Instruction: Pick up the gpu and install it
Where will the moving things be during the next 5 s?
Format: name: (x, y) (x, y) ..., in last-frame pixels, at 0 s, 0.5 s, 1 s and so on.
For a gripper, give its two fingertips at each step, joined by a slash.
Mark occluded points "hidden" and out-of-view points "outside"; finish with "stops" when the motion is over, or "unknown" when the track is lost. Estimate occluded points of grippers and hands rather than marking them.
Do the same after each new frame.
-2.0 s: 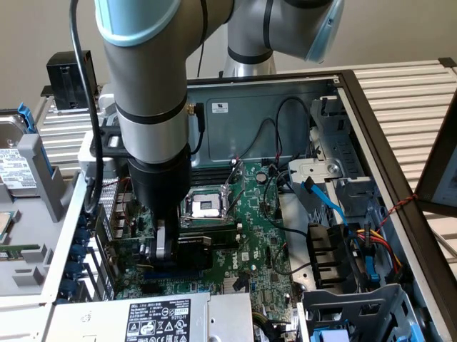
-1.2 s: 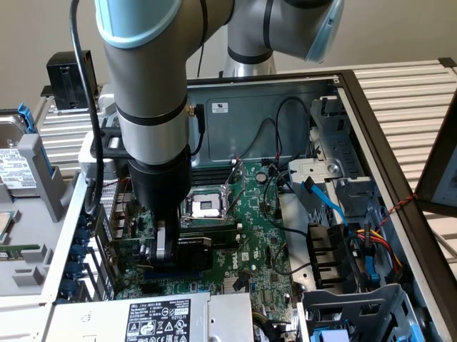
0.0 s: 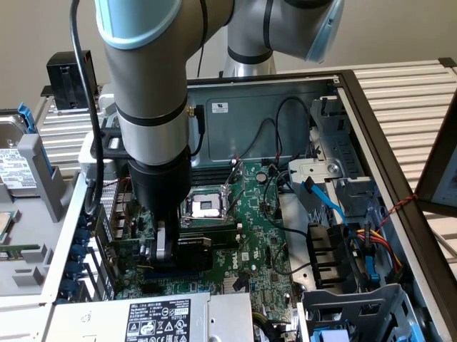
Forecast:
black two-finger gripper: (167, 267)/(168, 258) (167, 267)/(168, 258) (167, 268)/(168, 258) (168, 269)/(169, 259) (168, 269)/(169, 260) (166, 271)/(168, 257) (164, 272)/(166, 249) (162, 269)/(166, 236) (160, 262)/(165, 224) (159, 252)/(164, 213) (158, 241)/(163, 202)

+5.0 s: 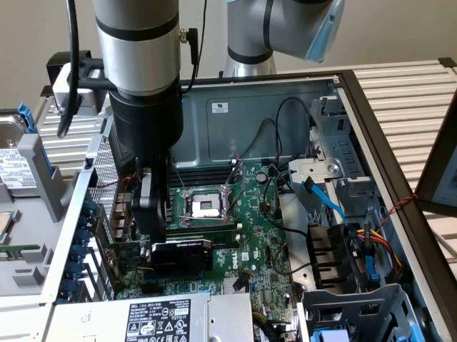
black two-finger gripper: (158, 241)/(163, 202) (158, 241)/(163, 202) (158, 241)/(163, 202) (158, 241)/(163, 202) (157, 236)/(160, 211) (155, 229)/(155, 223) (153, 228)/(154, 224) (150, 229)/(151, 225) (147, 231)/(148, 227) (146, 233)/(147, 229) (147, 236)/(148, 231)

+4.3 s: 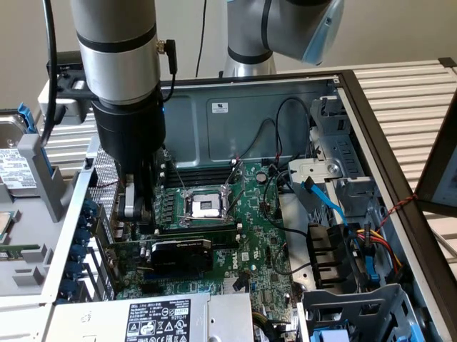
black two-finger gripper: (146, 232)/(146, 228) (147, 235)/(148, 230) (148, 237)/(149, 233) (149, 239)/(150, 235) (151, 242)/(151, 237) (150, 243)/(150, 239) (149, 244)/(150, 240) (149, 244)/(150, 240) (154, 242)/(154, 238) (158, 240)/(159, 236) (162, 238)/(163, 234)

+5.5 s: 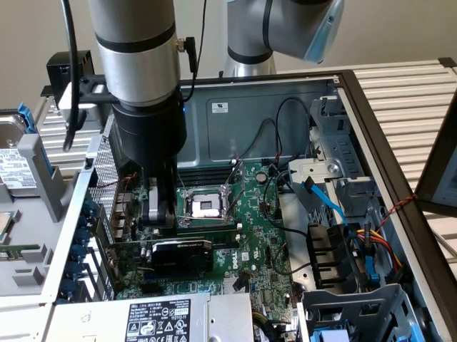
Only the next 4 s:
black two-finger gripper: (169, 236)/(169, 232) (172, 237)/(173, 233) (174, 239)/(174, 235) (174, 242)/(174, 237) (172, 245)/(172, 240) (171, 246)/(171, 242) (169, 245)/(170, 241) (166, 234)/(167, 230) (163, 223)/(163, 219)

